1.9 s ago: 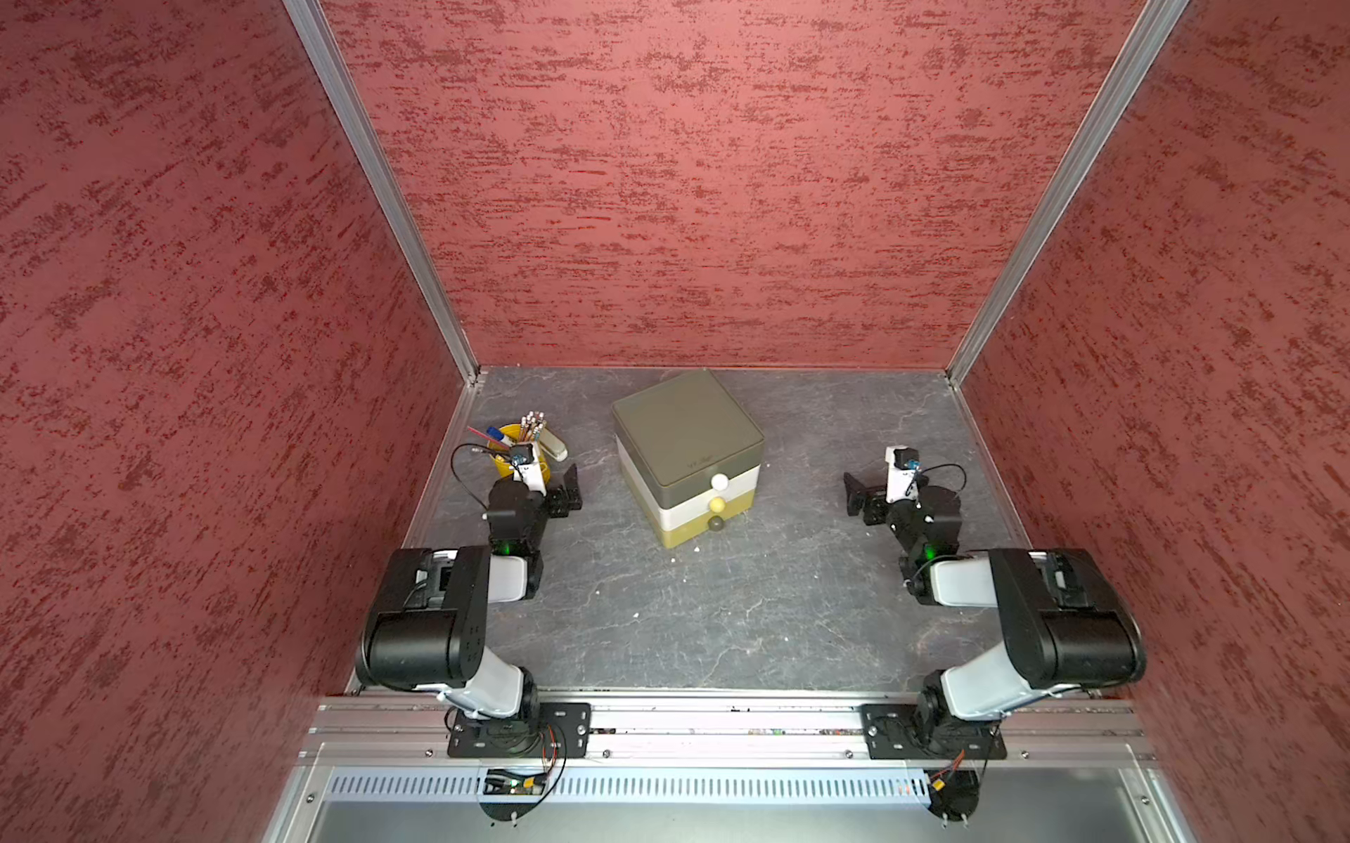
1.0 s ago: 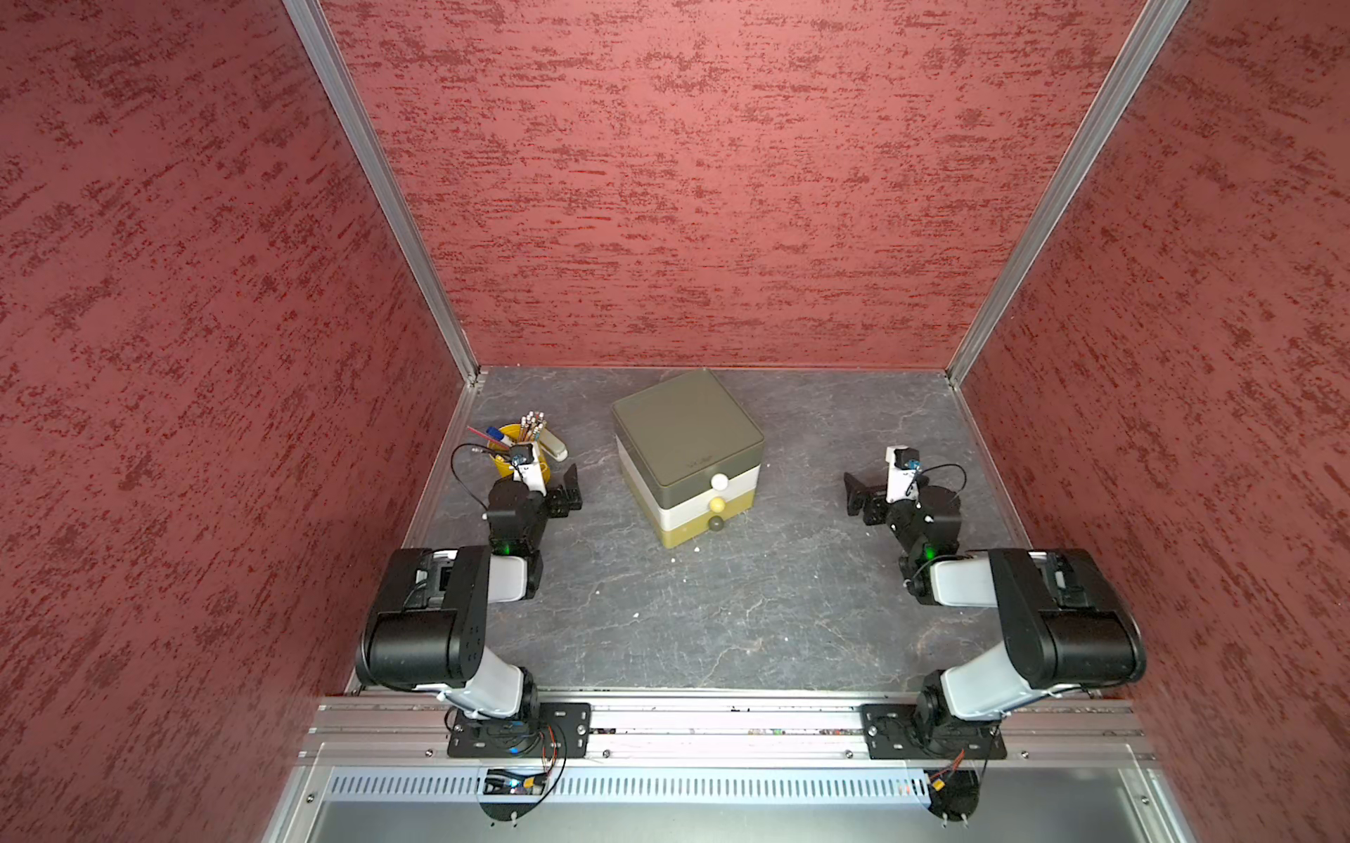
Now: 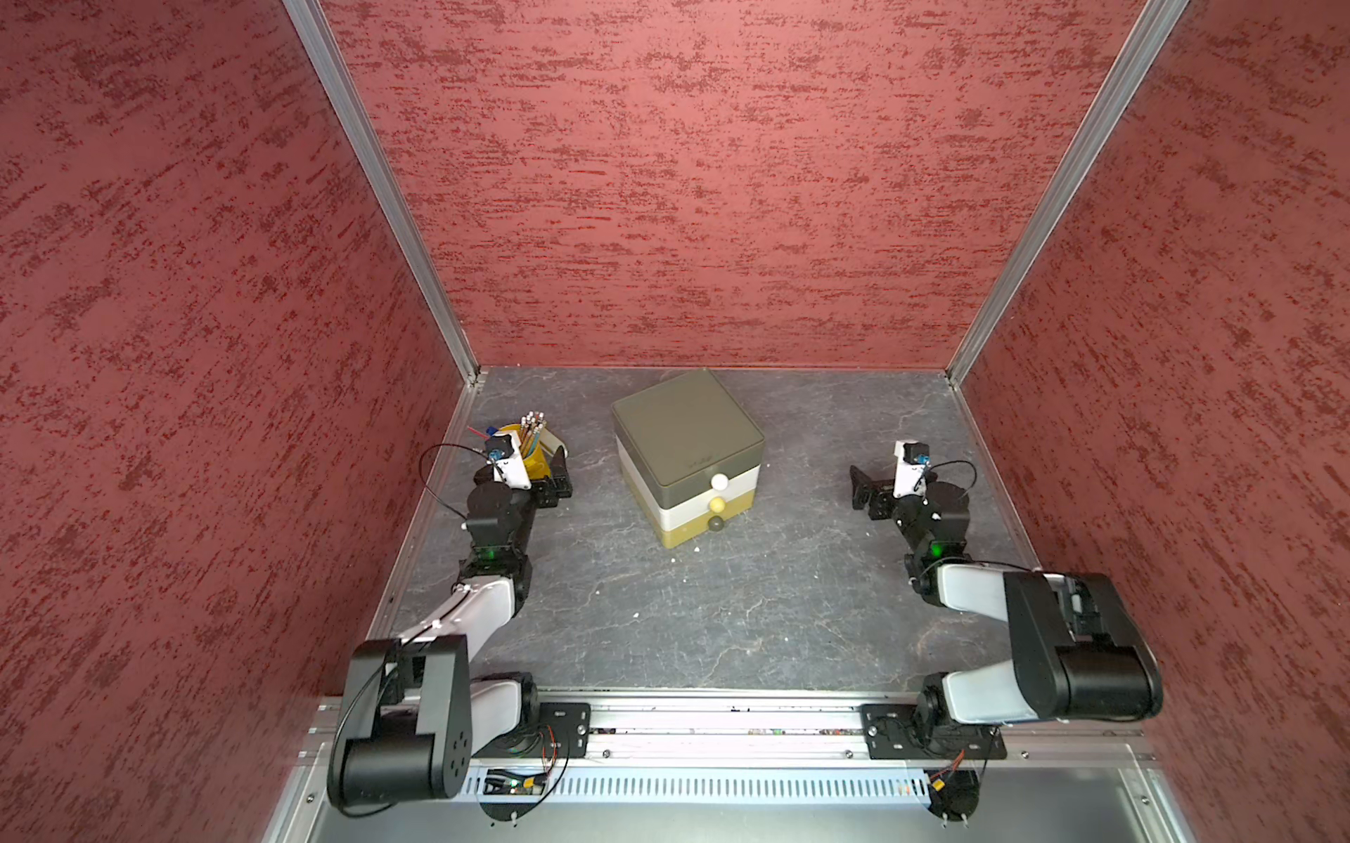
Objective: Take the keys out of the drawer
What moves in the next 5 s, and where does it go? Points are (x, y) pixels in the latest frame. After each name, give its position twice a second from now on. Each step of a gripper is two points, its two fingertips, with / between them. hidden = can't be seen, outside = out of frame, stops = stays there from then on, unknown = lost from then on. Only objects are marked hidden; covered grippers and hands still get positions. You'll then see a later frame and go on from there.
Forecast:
robot's left gripper: (509, 454)/(561, 449) (496, 435)/(553, 431) (496, 432)/(547, 414) (559, 430)/(603, 413) (615, 431)/(656, 416) (648, 439)/(690, 425) (668, 432)/(708, 418) (679, 438)/(718, 424) stops
robot's right gripper: (855, 467)/(902, 464) (871, 442)/(920, 445) (873, 405)/(919, 419) (851, 408)/(883, 430) (839, 406)/(862, 434) (798, 444)/(821, 470) (751, 472)/(773, 497) (739, 473)/(758, 496) (727, 484)/(744, 505) (719, 482)/(732, 498) (713, 474)/(724, 488)

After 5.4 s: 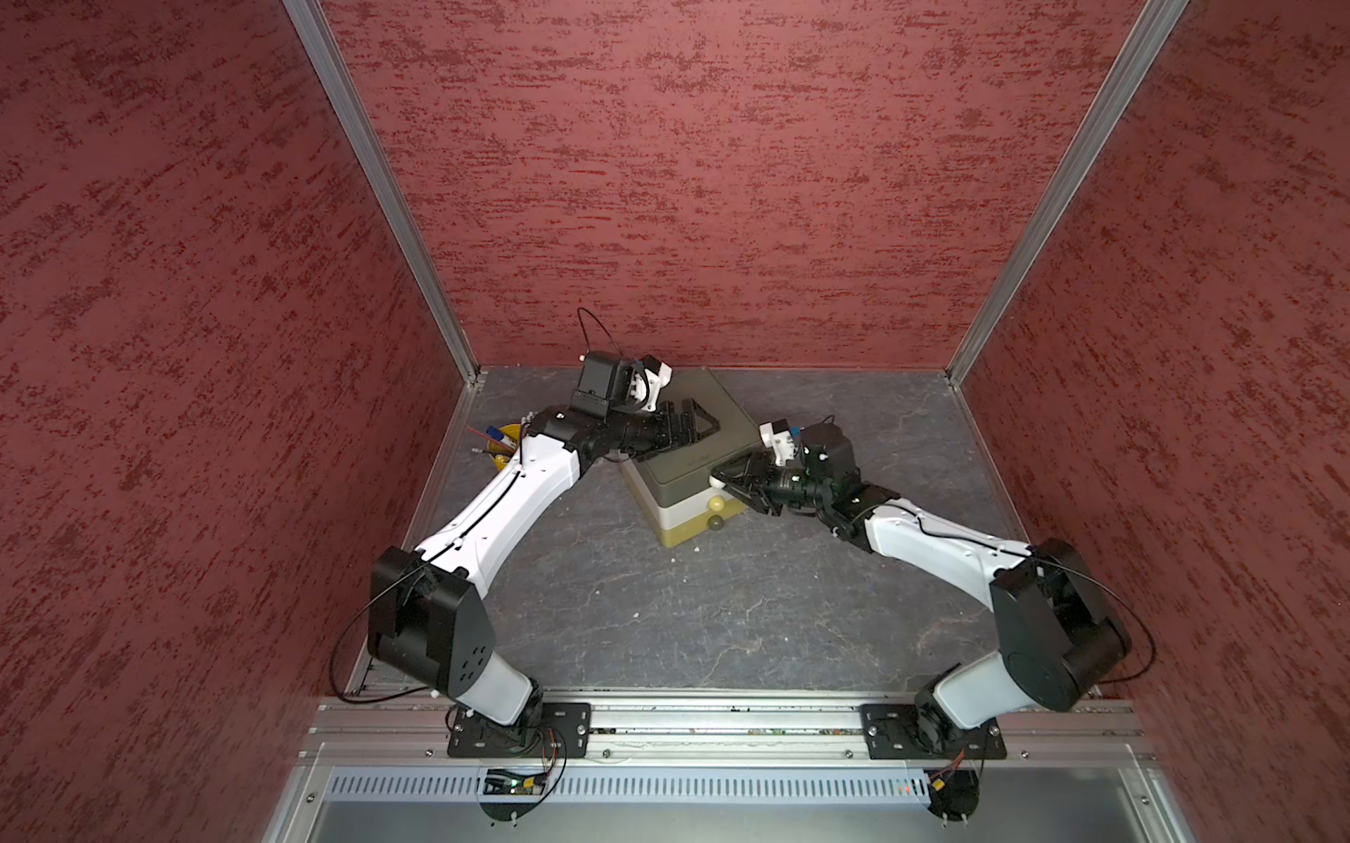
olive green drawer with white knob: (688, 443) (688, 443) (688, 443) (699, 459) (719, 484) (732, 501) (737, 507) stops
key with yellow tag: hidden hidden hidden (702, 483) (718, 501) (730, 516) (735, 524) stops
key with yellow tag: hidden hidden hidden (690, 491) (705, 511) (719, 528) (724, 537) stops
robot's right gripper: (712, 472)/(721, 485) (706, 473)/(714, 487) (709, 480)/(714, 489) (723, 496)/(728, 504) (746, 520)/(752, 528) (762, 540)/(768, 548) (765, 553)/(771, 560) (770, 557)/(782, 569) (802, 569)/(825, 581) (758, 517)/(787, 517) (730, 520)/(757, 516)

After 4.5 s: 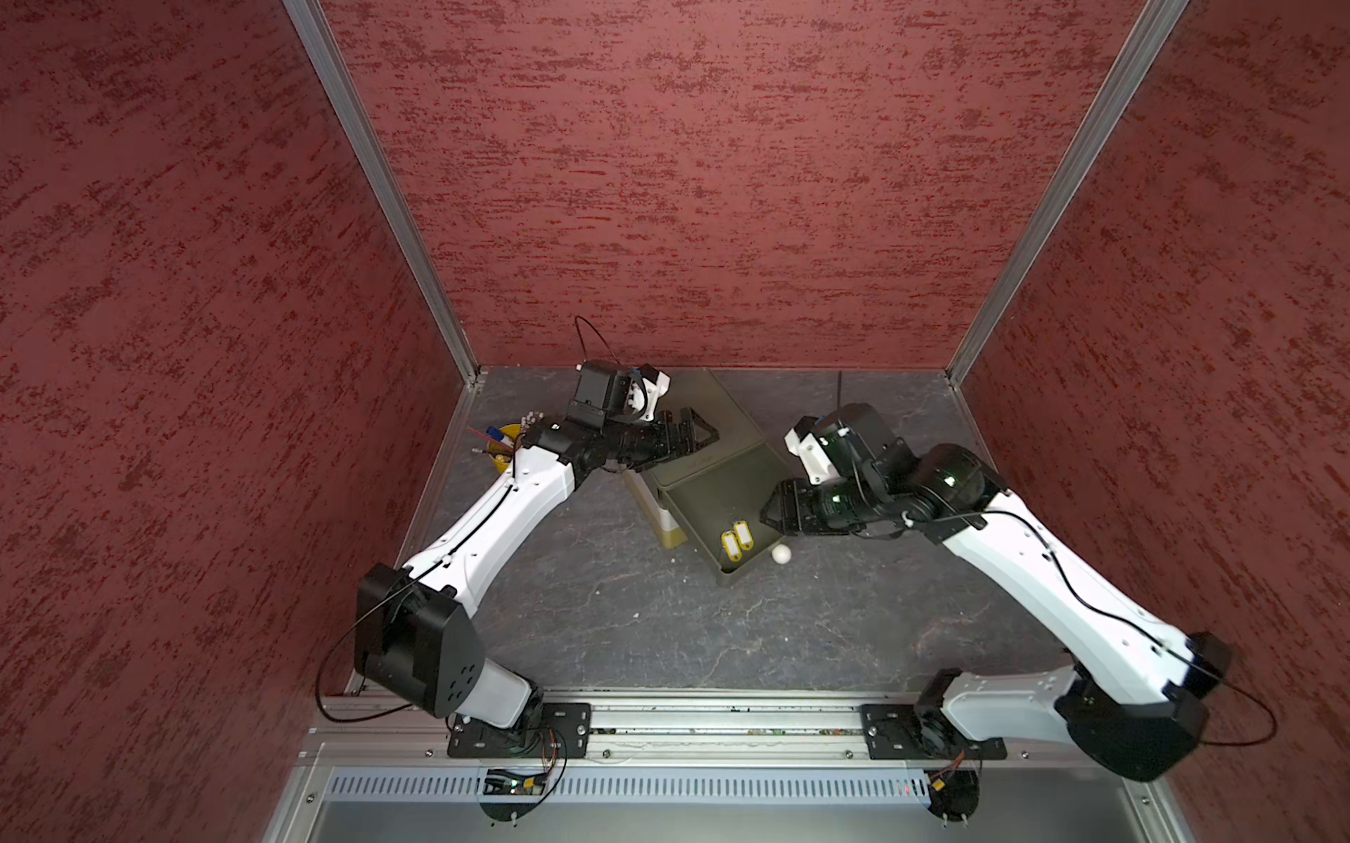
key with yellow tag: (740, 531) (740, 531) (740, 531) (740, 531) (740, 531) (737, 529) (730, 523) (732, 514) (741, 501) (751, 490) (751, 475)
robot's right gripper: (762, 518)/(791, 518) (731, 519)/(758, 516) (728, 524)/(752, 519) (739, 524)/(760, 521) (736, 525)/(753, 522) (739, 525)/(747, 524) (744, 524)/(744, 524) (749, 508)/(749, 508) (753, 498)/(754, 498) (757, 484)/(758, 484) (761, 470)/(761, 470)

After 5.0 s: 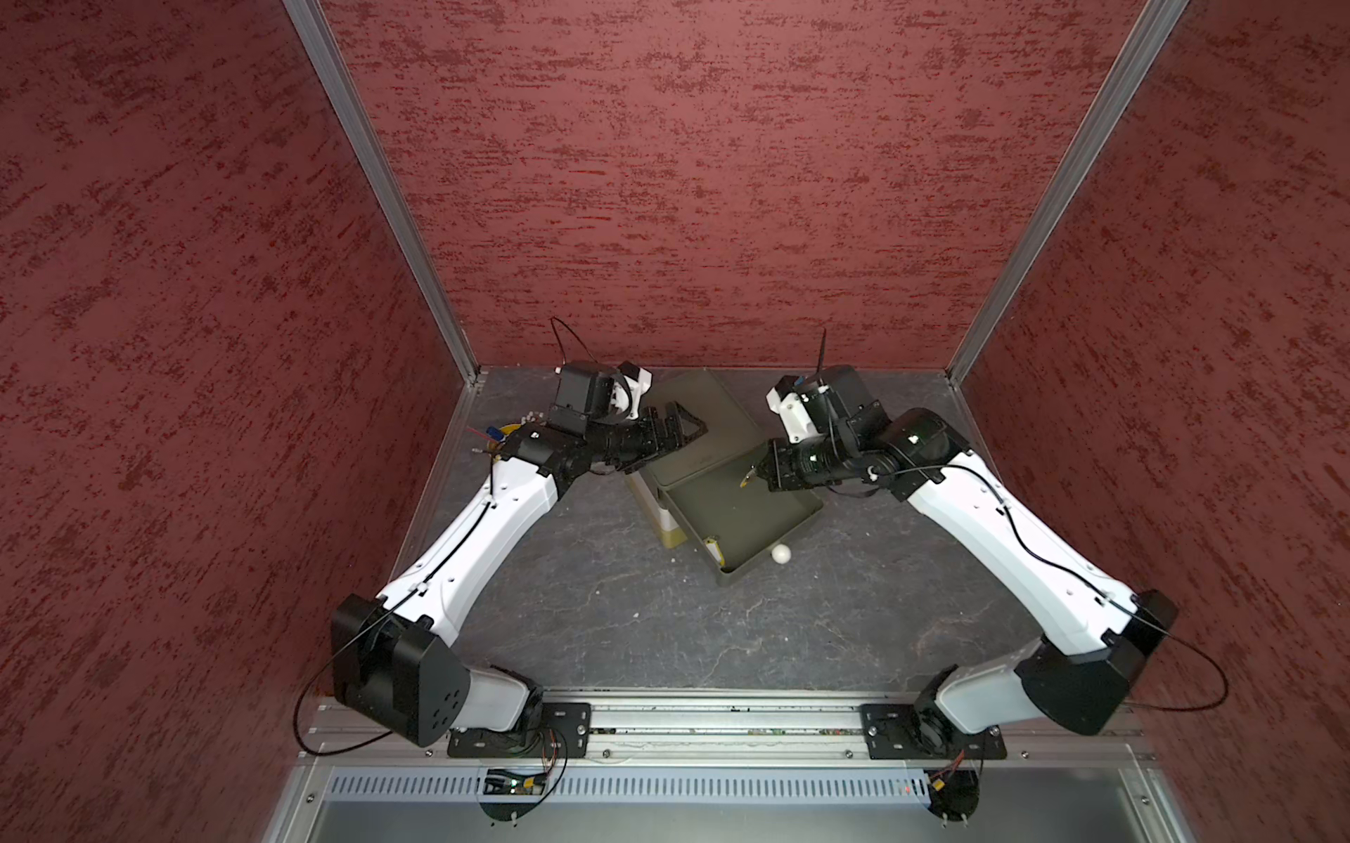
key with yellow tag: (751, 474) (757, 458) (796, 437) (833, 449) (840, 478) (842, 498) (840, 524) (845, 525) (852, 550) stops
robot's left gripper: (668, 448)/(706, 429) (668, 447)/(706, 428) (669, 444)/(707, 427) (681, 433)/(719, 420) (733, 443)/(779, 453) (771, 476)/(818, 502) (775, 489)/(822, 517) (776, 490)/(823, 519) (774, 488)/(821, 518) (769, 478)/(817, 506) (716, 422)/(768, 444)
robot's right gripper: (761, 470)/(762, 470) (768, 450)/(769, 450) (802, 424)/(803, 425) (849, 443)/(850, 444) (851, 473)/(852, 474) (854, 495)/(855, 495) (848, 524)/(849, 524) (848, 528)/(848, 529) (845, 538)/(850, 542) (851, 510)/(865, 523) (860, 427)/(872, 441)

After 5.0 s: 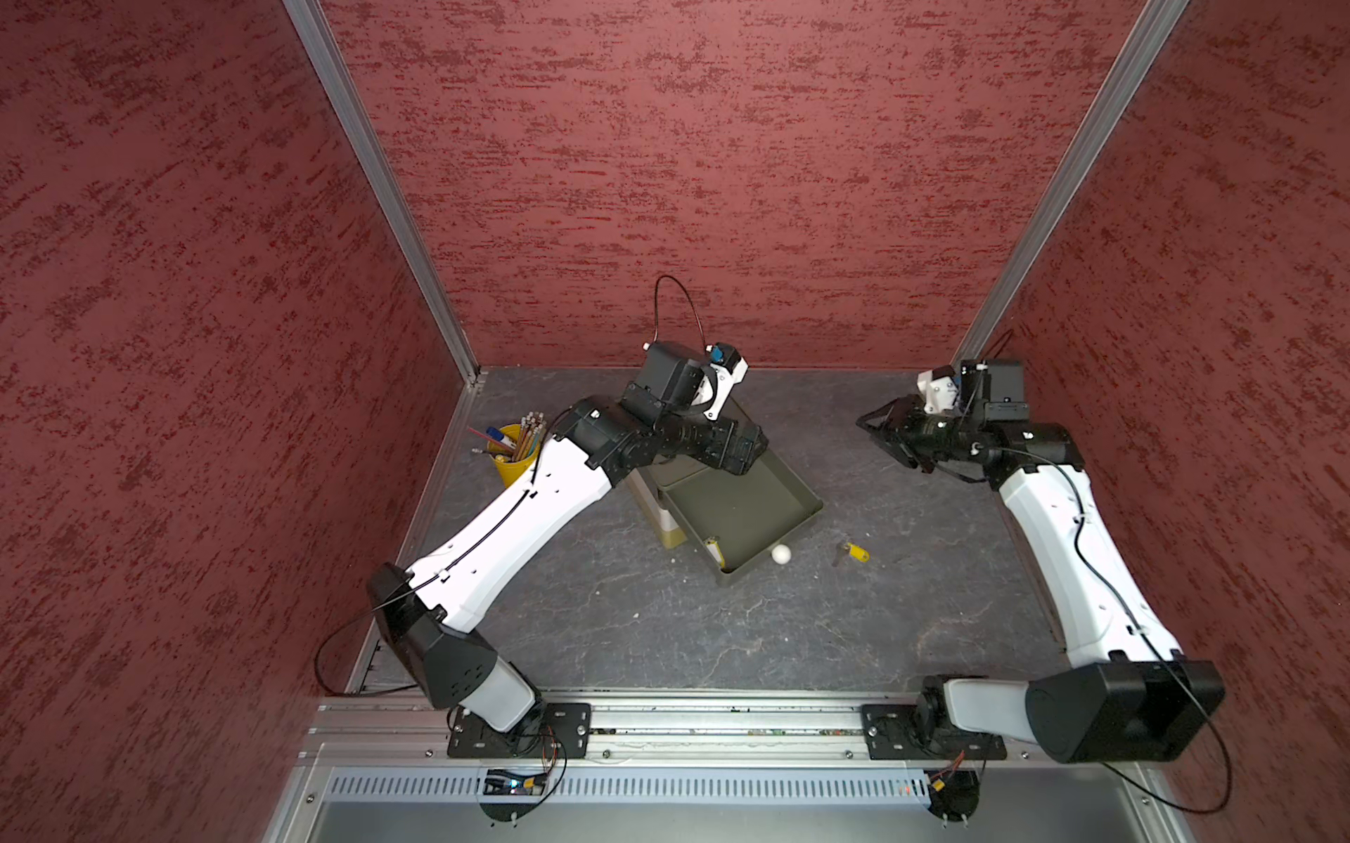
key with yellow tag: (713, 550) (713, 550) (713, 550) (713, 550) (713, 550) (713, 550) (713, 550) (713, 550) (714, 551) (721, 550) (735, 533)
robot's left gripper: (715, 422)/(766, 444) (671, 406)/(721, 423) (644, 389)/(693, 399) (654, 400)/(701, 413) (667, 411)/(712, 430) (663, 409)/(708, 432) (660, 411)/(705, 436) (658, 415)/(703, 441) stops
robot's right gripper: (858, 422)/(870, 436) (789, 390)/(803, 401) (736, 464)/(756, 469) (739, 516)/(761, 525) (724, 516)/(746, 527) (714, 520)/(736, 531) (708, 530)/(728, 541) (704, 534)/(721, 543) (715, 541)/(716, 541) (725, 538)/(726, 538) (741, 527)/(742, 528)

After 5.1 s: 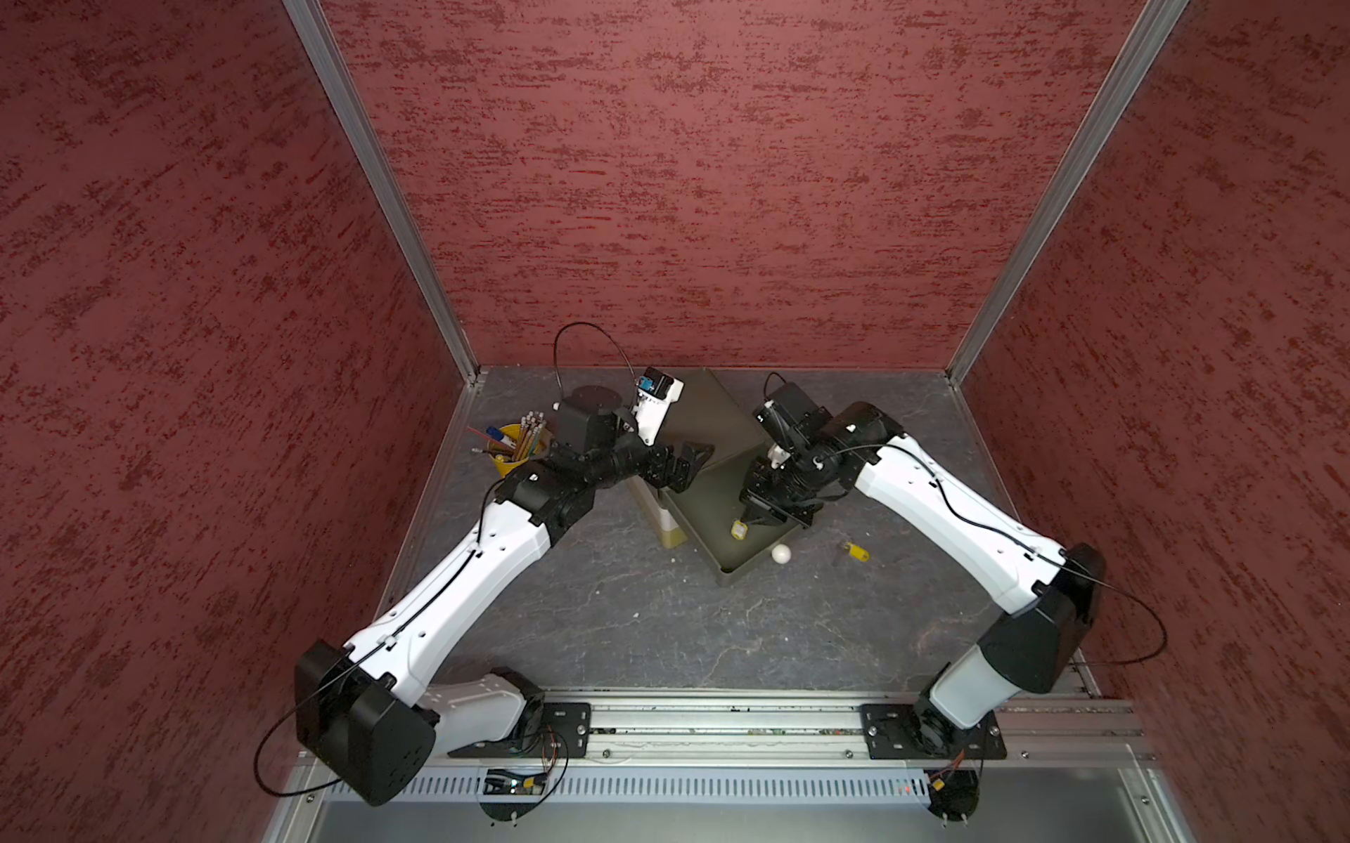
key with yellow tag: (740, 525) (760, 476) (812, 463) (841, 487) (870, 512) (872, 539) (863, 567) stops
robot's left gripper: (669, 421)/(713, 450) (721, 458)/(757, 500) (771, 459)/(807, 504) (824, 468)/(867, 504) (816, 495)/(863, 526) (814, 522)/(861, 557) (826, 539)/(872, 579) (828, 547)/(873, 590) stops
robot's right gripper: (745, 520)/(746, 520) (768, 468)/(769, 468) (829, 443)/(829, 444) (888, 451)/(888, 452) (892, 500)/(893, 500) (884, 537)/(884, 537) (876, 556)/(876, 557) (864, 566)/(865, 567) stops

